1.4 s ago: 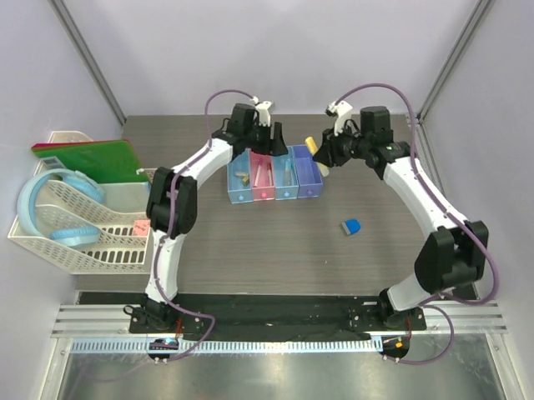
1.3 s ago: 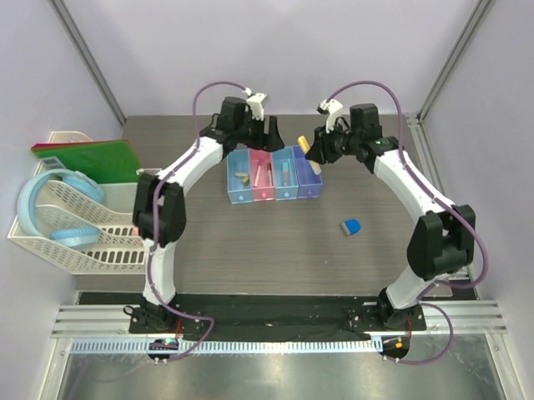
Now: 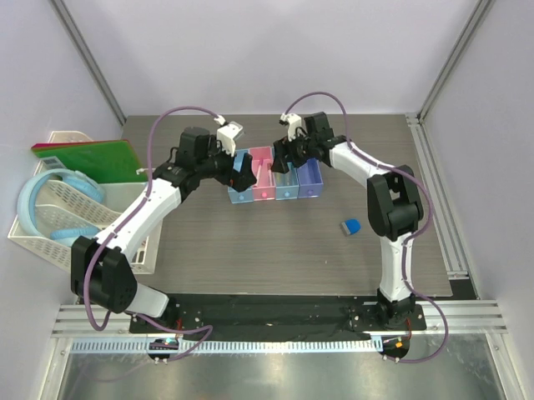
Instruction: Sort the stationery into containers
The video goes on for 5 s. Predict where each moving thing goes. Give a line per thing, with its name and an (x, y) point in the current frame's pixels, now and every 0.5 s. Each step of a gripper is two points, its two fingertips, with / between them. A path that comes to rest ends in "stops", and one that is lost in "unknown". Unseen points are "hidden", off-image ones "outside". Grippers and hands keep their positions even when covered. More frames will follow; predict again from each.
robot's left gripper: (234, 166)/(256, 180) (232, 179)/(253, 193) (230, 188)/(250, 203) (228, 192)/(248, 207) (227, 194)/(247, 209) (226, 195)/(246, 210) (224, 196)/(244, 212) (222, 198)/(242, 214) stops
robot's right gripper: (272, 169)/(286, 160) (331, 186)/(345, 167) (362, 228)/(368, 206) (360, 239)/(364, 220) (356, 243)/(359, 225) (345, 250)/(345, 231) (345, 242)/(344, 220) (339, 244)/(335, 222) (336, 240)/(335, 228) (321, 192)/(324, 178) (306, 168)/(311, 156)

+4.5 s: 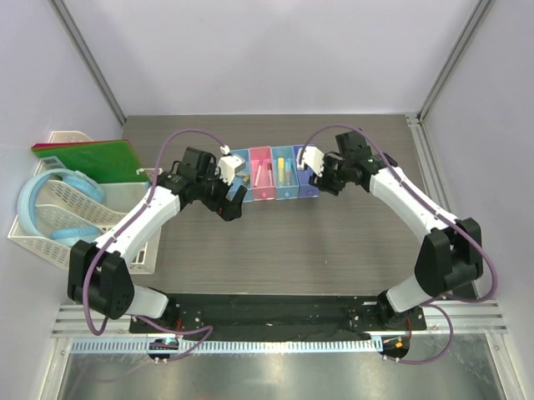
yellow highlighter: (281, 172) (281, 172) (281, 172) (281, 172) (281, 172) (282, 175) (283, 184) stops
blue eraser: hidden hidden hidden (305, 172) (305, 173) (305, 178) (305, 188) stops
four-compartment colored organizer: (275, 173) (275, 173) (275, 173) (275, 173) (275, 173) (275, 177) (275, 187) stops
robot's left gripper: (221, 198)/(241, 214) (220, 197)/(239, 213) (220, 195)/(240, 211) (223, 188)/(242, 205) (220, 162)/(241, 179) (220, 169)/(240, 186) (222, 181)/(241, 198) (223, 166)/(244, 182) (166, 155)/(197, 169) (155, 187)/(184, 195) (157, 187)/(186, 195)
robot's right gripper: (320, 188)/(323, 175) (306, 167)/(311, 155) (302, 169)/(307, 157) (305, 174)/(313, 157) (310, 171)/(320, 154) (310, 182)/(320, 165) (314, 193)/(324, 176) (315, 183)/(331, 159) (340, 177)/(367, 157) (345, 195)/(373, 179) (343, 196)/(371, 179)

